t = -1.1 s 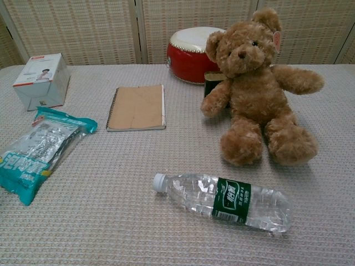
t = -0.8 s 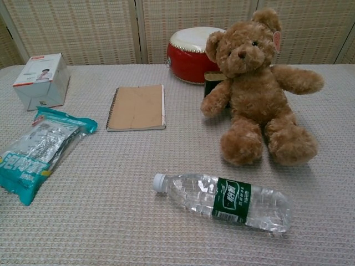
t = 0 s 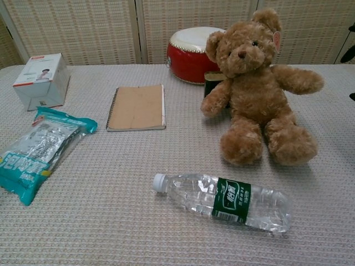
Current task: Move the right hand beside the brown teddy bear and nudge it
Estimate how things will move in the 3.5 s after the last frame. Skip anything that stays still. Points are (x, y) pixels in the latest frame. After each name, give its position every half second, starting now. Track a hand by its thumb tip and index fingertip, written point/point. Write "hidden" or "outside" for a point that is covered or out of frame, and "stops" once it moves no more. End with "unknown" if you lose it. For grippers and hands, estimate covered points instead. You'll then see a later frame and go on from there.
right robot hand: (350, 96)/(342, 61) (316, 101)/(306, 71) (306, 95)/(300, 71) (313, 93)/(308, 74) (313, 100)/(310, 81) (313, 98)/(311, 79) (314, 100)/(316, 84) (316, 107)/(308, 75)

